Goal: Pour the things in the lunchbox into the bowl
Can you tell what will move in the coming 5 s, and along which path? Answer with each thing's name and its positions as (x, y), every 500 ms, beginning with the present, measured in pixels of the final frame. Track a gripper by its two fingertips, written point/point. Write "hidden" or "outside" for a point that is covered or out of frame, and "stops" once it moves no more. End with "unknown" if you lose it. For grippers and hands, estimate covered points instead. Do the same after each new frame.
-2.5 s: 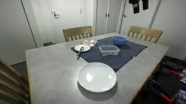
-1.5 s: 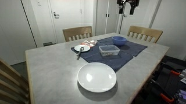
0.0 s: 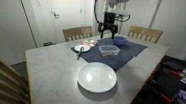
clear plastic lunchbox: (109, 51) (109, 51) (109, 51) (109, 51) (109, 50) (108, 50) (108, 50) (106, 50) (108, 49) (110, 48) (112, 43)
small brown food pieces: (109, 54) (109, 54) (109, 54) (109, 54) (108, 54) (108, 53) (107, 53) (106, 53) (106, 52) (109, 51) (110, 46)
gripper: (112, 39)/(102, 38) (109, 44)/(99, 44) (108, 45)/(98, 45) (107, 47)/(97, 48) (103, 47)/(94, 48) (101, 49)/(92, 49) (99, 50)/(91, 50) (97, 51)/(95, 51) (98, 50)/(97, 50) (100, 49)/(99, 49) (103, 45)/(102, 45)

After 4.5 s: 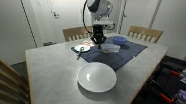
clear plastic lunchbox: (110, 48) (112, 43) (112, 40) (112, 37) (113, 35) (113, 33) (114, 31) (116, 28) (117, 26) stops
small brown food pieces: (109, 51) (110, 46) (110, 42) (111, 39) (111, 37) (111, 35) (112, 33) (114, 29) (115, 28) stops
gripper: (100, 49)/(99, 49) (103, 45)/(102, 45) (104, 41)/(103, 41) (104, 38)/(104, 38) (104, 38)/(104, 38) (104, 36)/(104, 36) (107, 31)/(107, 31) (111, 26)/(111, 25) stops

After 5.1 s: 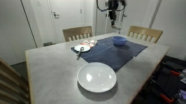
clear plastic lunchbox: (117, 26) (119, 26) (119, 26) (120, 26) (120, 26) (120, 26) (121, 27) (122, 28) (123, 28) (121, 30) (118, 30)
small brown food pieces: (116, 28) (117, 28) (118, 28) (118, 29) (118, 30) (118, 31) (119, 32) (120, 33) (120, 33) (118, 34) (115, 35)
gripper: (113, 25)/(113, 25) (116, 25)/(115, 25) (117, 25)/(116, 24) (118, 24)/(118, 23) (118, 23)/(118, 23) (119, 23)/(119, 23) (121, 24)/(121, 23) (122, 23)/(122, 23) (124, 23)/(124, 22) (121, 25)/(122, 24) (118, 26)/(119, 26)

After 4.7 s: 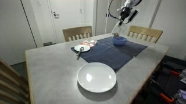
clear plastic lunchbox: (119, 31) (117, 30) (116, 29) (116, 29) (118, 31) (119, 32) (120, 31) (122, 30) (131, 30) (133, 30) (127, 29)
small brown food pieces: (116, 35) (114, 35) (112, 34) (113, 34) (114, 36) (115, 37) (116, 36) (117, 35) (125, 35) (127, 35) (122, 34)
gripper: (120, 26)/(120, 25) (118, 26)/(118, 25) (117, 24)/(117, 24) (117, 24)/(117, 23) (119, 25)/(119, 25) (121, 27)/(122, 26) (124, 26)/(124, 25) (126, 24)/(127, 24) (137, 24)/(138, 24) (146, 25)/(147, 25) (127, 25)/(128, 25)

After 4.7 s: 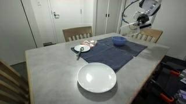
clear plastic lunchbox: (130, 30) (125, 28) (120, 26) (117, 26) (115, 26) (115, 27) (117, 28) (120, 29) (124, 28) (127, 28) (130, 27)
small brown food pieces: (124, 34) (119, 33) (115, 32) (112, 32) (110, 33) (112, 34) (115, 34) (117, 35) (119, 35) (121, 34) (124, 33)
gripper: (138, 26)/(139, 26) (124, 24)/(125, 23) (125, 22)/(126, 22) (121, 22)/(122, 21) (119, 21)/(120, 21) (117, 21)/(117, 21) (118, 22)/(119, 21) (123, 23)/(123, 23) (128, 24)/(129, 23) (133, 24)/(134, 23) (138, 23)/(139, 23)

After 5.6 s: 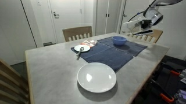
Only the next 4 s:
clear plastic lunchbox: (132, 27) (132, 29) (130, 27) (122, 24) (116, 27) (112, 33) (108, 38) (114, 43) (119, 47)
gripper: (139, 24)/(140, 24) (139, 25)/(140, 25) (138, 23)/(139, 23) (129, 20)/(130, 19) (114, 20)/(115, 19) (107, 26)/(107, 26) (103, 35)/(103, 35) (106, 43)/(105, 43) (111, 48)/(110, 49)

